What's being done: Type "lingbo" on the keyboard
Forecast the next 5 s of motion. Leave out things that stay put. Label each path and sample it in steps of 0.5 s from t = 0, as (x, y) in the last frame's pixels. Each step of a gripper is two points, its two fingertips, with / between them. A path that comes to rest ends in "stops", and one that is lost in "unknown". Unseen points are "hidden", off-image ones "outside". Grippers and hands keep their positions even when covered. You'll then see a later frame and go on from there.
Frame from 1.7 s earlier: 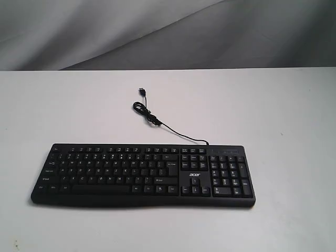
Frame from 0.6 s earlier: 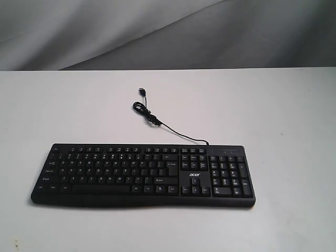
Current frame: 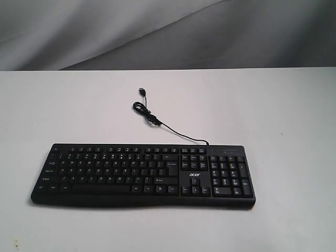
robot's right gripper: outside (221, 104)/(221, 104) (124, 159)/(124, 159) (128, 167)/(128, 167) (130, 169)/(130, 169) (132, 171)/(132, 171) (124, 156)/(124, 156) (119, 158)/(119, 158) (119, 160)/(119, 160) (120, 162)/(120, 162) (111, 159)/(111, 159)

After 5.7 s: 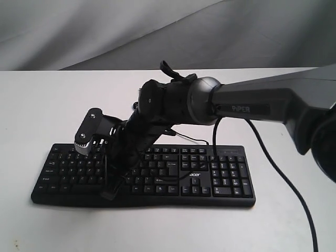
robot's right gripper: (105, 174)/(105, 174) (107, 178)/(107, 178) (101, 166)/(101, 166) (90, 166)/(90, 166) (92, 169)/(92, 169) (94, 170)/(94, 170) (95, 168)/(95, 168) (96, 175)/(96, 175) (97, 178)/(97, 178) (134, 159)/(134, 159) (130, 159)/(130, 159)

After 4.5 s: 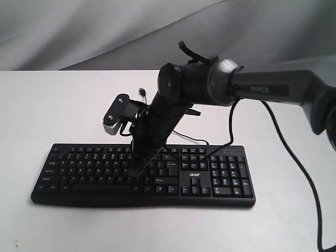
robot's right gripper: (134, 159)/(134, 159) (130, 159)/(130, 159) (130, 160)/(130, 160) (127, 143)/(127, 143) (138, 20)/(138, 20) outside outside outside outside outside outside

